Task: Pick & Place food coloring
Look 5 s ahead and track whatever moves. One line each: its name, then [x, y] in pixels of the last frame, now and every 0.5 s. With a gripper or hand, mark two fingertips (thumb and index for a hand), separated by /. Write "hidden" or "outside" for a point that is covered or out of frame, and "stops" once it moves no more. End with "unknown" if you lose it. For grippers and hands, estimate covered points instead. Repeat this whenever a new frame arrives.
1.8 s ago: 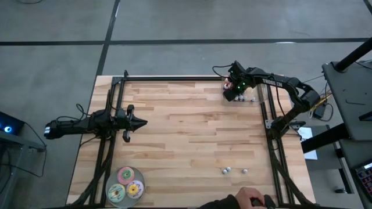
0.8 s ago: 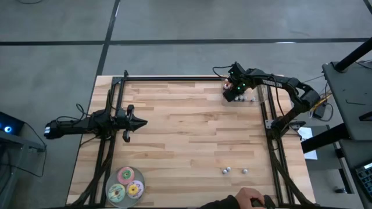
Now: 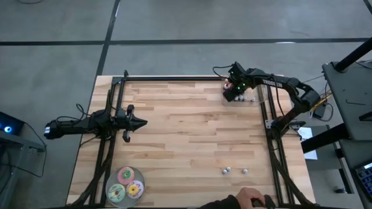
right gripper: [235, 90]/[231, 95] [236, 82]/[233, 88] [237, 85]/[233, 92] [232, 99]/[230, 107] [229, 113]/[228, 122] [231, 127]/[231, 136] [233, 131]/[233, 140] [238, 147]/[241, 154] [244, 161]/[249, 170] [245, 167]/[251, 176] [242, 167]/[248, 176]
human hand: [259, 208]/[264, 204] [264, 208]/[273, 207] outside outside outside outside outside outside outside outside outside

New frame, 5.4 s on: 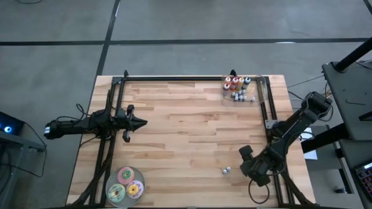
right gripper: [242, 167]/[248, 175] [242, 167]/[247, 175] [242, 168]/[247, 175] [243, 169]/[246, 173] [243, 169]/[246, 173] [238, 162]/[240, 165] [229, 131]/[230, 135] [230, 110]/[230, 114] [234, 94]/[233, 98] [236, 83]/[234, 87] [234, 84]/[231, 87]

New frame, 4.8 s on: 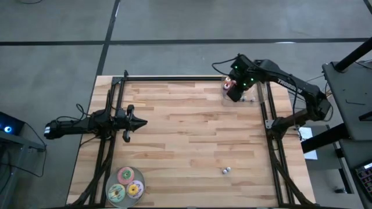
right gripper: [234, 83]/[232, 87] [233, 85]/[230, 88] [234, 89]/[232, 92] [234, 93]/[232, 97] [235, 95]/[233, 98] [235, 96]/[233, 100] [235, 97]/[233, 100] [235, 98]/[233, 101] [235, 98]/[233, 102] [236, 97]/[232, 102] [236, 94]/[232, 100]

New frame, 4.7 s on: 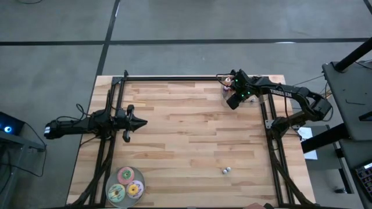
right gripper: [236, 97]/[232, 102] [236, 92]/[232, 99] [236, 90]/[232, 98] [233, 103]/[231, 110] [230, 119]/[231, 126] [230, 136]/[232, 144] [230, 153]/[234, 161] [229, 161]/[234, 169] [227, 163]/[232, 171] [226, 165]/[230, 173] [226, 166]/[230, 172]

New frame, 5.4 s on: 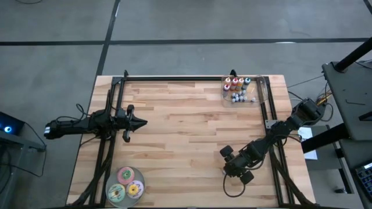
right gripper: [226, 167]/[230, 172] [227, 167]/[230, 171] [227, 167]/[230, 171] [229, 151]/[231, 154] [231, 130]/[232, 134] [234, 109]/[234, 113] [234, 101]/[233, 105] [235, 93]/[233, 96] [234, 91]/[233, 94] stops

